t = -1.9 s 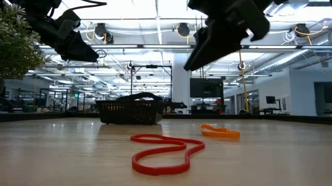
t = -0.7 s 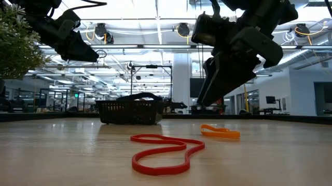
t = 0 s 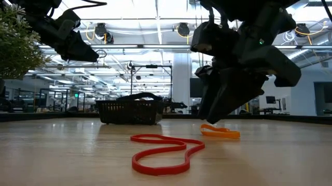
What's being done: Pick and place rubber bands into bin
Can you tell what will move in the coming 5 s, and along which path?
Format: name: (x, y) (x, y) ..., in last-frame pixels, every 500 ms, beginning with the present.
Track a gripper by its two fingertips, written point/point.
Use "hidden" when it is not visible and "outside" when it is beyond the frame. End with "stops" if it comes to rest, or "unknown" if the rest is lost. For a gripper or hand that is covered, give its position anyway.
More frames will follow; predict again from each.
orange rubber band: (220, 132) (220, 132) (206, 114) (172, 66) (144, 39) (142, 67) (139, 94) (137, 99) stops
robot's right gripper: (209, 121)/(201, 118) (207, 132)/(200, 128) (202, 124)/(201, 124) (162, 54)/(162, 54) (140, 27)/(140, 27) (136, 78)/(136, 78) (135, 92)/(135, 92) (134, 92)/(135, 90) (135, 93)/(138, 89) (141, 76)/(143, 72) (155, 42)/(151, 46)

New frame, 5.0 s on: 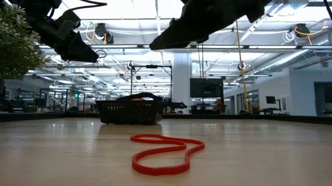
red rubber band: (167, 153) (167, 153) (167, 153) (167, 153) (167, 153) (167, 153) (166, 153) (165, 153) (149, 101) (153, 58) (154, 40)
robot's right gripper: (154, 44)/(151, 47) (162, 38)/(158, 42) (159, 28)/(155, 33) (150, 61)/(144, 66) (145, 120)/(141, 116) (156, 138)/(153, 133) (160, 145)/(158, 142) (157, 141)/(157, 140) (144, 54)/(144, 54) (152, 14)/(152, 14) (149, 9)/(149, 9)

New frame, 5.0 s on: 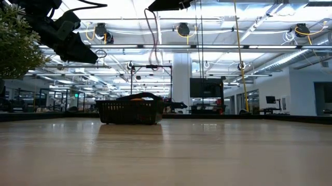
red rubber band: (154, 40) (145, 72) (140, 97) (139, 105) stops
robot's left gripper: (96, 62)/(98, 58) (96, 62)/(98, 58) (96, 62)/(98, 58) (96, 62)/(98, 58) (96, 62)/(98, 58) (96, 62)/(98, 58) (98, 59)/(99, 56) (95, 52)/(97, 48) (83, 47)/(85, 42) (74, 45)/(76, 40) (76, 55)/(78, 50)
robot's right gripper: (149, 9)/(149, 9) (140, 43)/(140, 43) (138, 84)/(138, 84) (139, 95)/(139, 95) (138, 94)/(139, 92) (174, 26)/(174, 27) (241, 29)/(238, 33) (257, 41)/(254, 45) (258, 40)/(254, 44) (259, 42)/(255, 45) (260, 39)/(256, 44)

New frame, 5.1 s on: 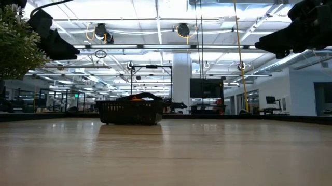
robot's left gripper: (77, 57)/(80, 52) (78, 60)/(81, 55) (78, 60)/(81, 55) (78, 63)/(81, 59) (84, 63)/(87, 59) stops
robot's right gripper: (260, 39)/(256, 44) (256, 42)/(252, 46) (257, 54)/(253, 58) (258, 57)/(254, 61) (258, 57)/(254, 60) (256, 41)/(252, 46) stops

